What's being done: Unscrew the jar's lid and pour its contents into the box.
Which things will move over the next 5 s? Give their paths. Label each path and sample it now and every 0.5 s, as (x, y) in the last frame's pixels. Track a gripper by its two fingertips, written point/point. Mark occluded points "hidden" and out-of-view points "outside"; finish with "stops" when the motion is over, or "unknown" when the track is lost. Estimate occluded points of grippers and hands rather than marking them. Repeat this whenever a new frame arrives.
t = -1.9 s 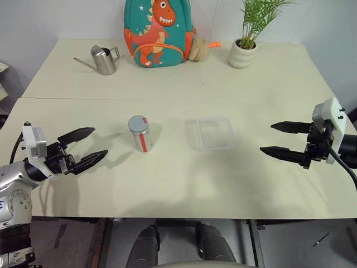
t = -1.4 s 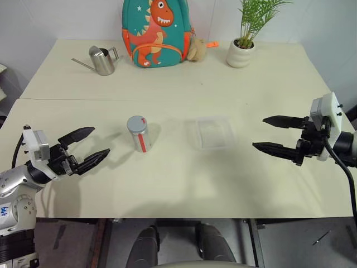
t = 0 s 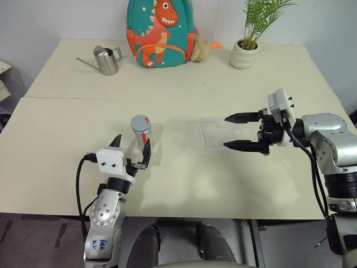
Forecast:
silver jar with red stripe: (143, 135) (142, 135) (143, 134) (144, 134) (142, 132) (144, 134) (147, 140) (146, 142) stops
gray lid with red arrow: (141, 123) (140, 123) (141, 123) (142, 122) (139, 120) (142, 123) (145, 128) (145, 130) stops
left gripper: (121, 134)/(149, 138) (129, 131)/(156, 133) (129, 127)/(155, 129) (130, 126)/(156, 127) (131, 124)/(154, 125) (135, 127)/(157, 129) (139, 131)/(161, 136) (139, 131)/(163, 141) (137, 133)/(161, 144) (133, 135)/(159, 143) (134, 132)/(161, 138)

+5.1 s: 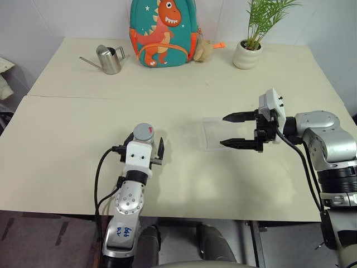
silver jar with red stripe: (145, 143) (146, 143) (149, 141) (142, 136) (151, 121) (173, 128) (182, 126) (184, 126) (184, 126) (185, 137) (183, 142)
gray lid with red arrow: (143, 132) (144, 132) (149, 131) (140, 126) (146, 107) (173, 112) (182, 111) (184, 111) (184, 111) (185, 123) (183, 129)
left gripper: (134, 131)/(162, 137) (136, 132)/(162, 137) (140, 134)/(158, 137) (132, 131)/(150, 132) (144, 113)/(161, 119) (172, 120)/(182, 130) (179, 118)/(189, 130) (180, 118)/(190, 130) (180, 118)/(190, 131) (184, 127)/(192, 143) (184, 132)/(191, 149)
right gripper: (222, 119)/(220, 142) (221, 119)/(220, 143) (221, 117)/(220, 141) (221, 116)/(220, 140) (216, 105)/(206, 131) (204, 91)/(184, 116) (186, 94)/(164, 116) (184, 95)/(160, 116) (180, 96)/(165, 112) (176, 109)/(167, 131) (170, 116)/(166, 138)

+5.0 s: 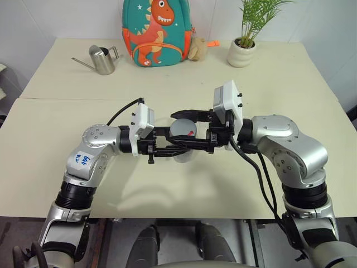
silver jar with red stripe: (183, 142) (180, 141) (177, 138) (176, 138) (175, 140) (168, 141) (163, 142) (164, 137) (166, 137) stops
gray lid with red arrow: (183, 129) (180, 127) (177, 125) (176, 125) (174, 126) (167, 127) (161, 128) (162, 124) (165, 123) stops
left gripper: (184, 132)/(191, 149) (181, 130)/(187, 148) (178, 127)/(184, 146) (176, 128)/(182, 146) (174, 129)/(180, 147) (168, 131)/(175, 147) (163, 132)/(170, 148) (164, 128)/(171, 144) (167, 126)/(173, 144) stops
right gripper: (170, 116)/(166, 138) (167, 114)/(162, 141) (162, 111)/(156, 145) (157, 112)/(151, 145) (157, 108)/(152, 140) (166, 108)/(161, 140) (180, 109)/(173, 140) (175, 103)/(167, 136) (154, 96)/(144, 129) (158, 100)/(148, 132) (163, 104)/(152, 134)

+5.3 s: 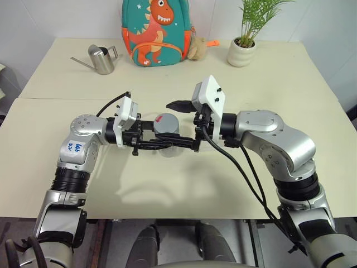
right gripper: (166, 106)/(155, 135) (172, 108)/(162, 137) (178, 109)/(168, 137) (179, 111)/(170, 140) (166, 107)/(157, 138) (158, 104)/(148, 134) (164, 103)/(153, 133) (169, 104)/(159, 134) (168, 106)/(159, 136) (166, 108)/(158, 136) (165, 108)/(158, 135)

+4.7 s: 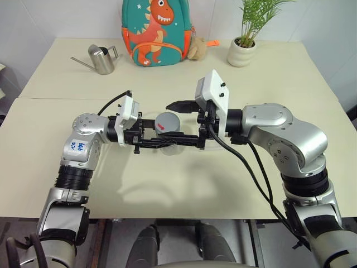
silver jar with red stripe: (168, 135) (168, 135) (168, 136) (167, 133) (167, 137) (159, 119) (155, 94) (168, 85) (203, 83) (223, 93) (235, 98)
gray lid with red arrow: (167, 123) (167, 123) (167, 123) (166, 119) (184, 93) (229, 104) (261, 134) (268, 139) (271, 140) (274, 142) (276, 143)
left gripper: (169, 125)/(175, 142) (169, 125)/(175, 142) (169, 125)/(175, 142) (168, 123)/(174, 140) (167, 128)/(174, 144) (159, 110)/(166, 125) (154, 86)/(164, 100) (166, 76)/(177, 92) (207, 73)/(204, 87) (225, 92)/(221, 95) (244, 104)/(235, 94)
right gripper: (166, 108)/(158, 135) (165, 109)/(158, 135) (165, 111)/(159, 132) (163, 108)/(158, 130) (184, 80)/(176, 102) (229, 94)/(219, 110) (261, 127)/(252, 136) (284, 131)/(262, 142) (275, 126)/(259, 146) (275, 126)/(259, 147) (271, 126)/(253, 146)

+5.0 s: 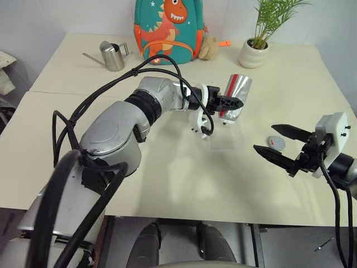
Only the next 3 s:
silver jar with red stripe: (235, 98) (240, 73) (182, 63) (160, 96) (154, 107) (150, 110) (146, 111)
small brown pellet: (225, 123) (228, 145) (226, 145) (227, 144) (226, 144) (224, 144) (223, 143)
left gripper: (244, 104)/(235, 94) (252, 77)/(244, 75) (175, 56)/(188, 71) (153, 90)/(168, 97) (144, 103)/(160, 112) (135, 110)/(152, 122) (125, 119)/(140, 136)
right gripper: (271, 126)/(253, 146) (273, 125)/(254, 143) (269, 118)/(253, 140) (261, 121)/(250, 143) (257, 122)/(248, 144) (257, 122)/(248, 144) (263, 122)/(254, 144)

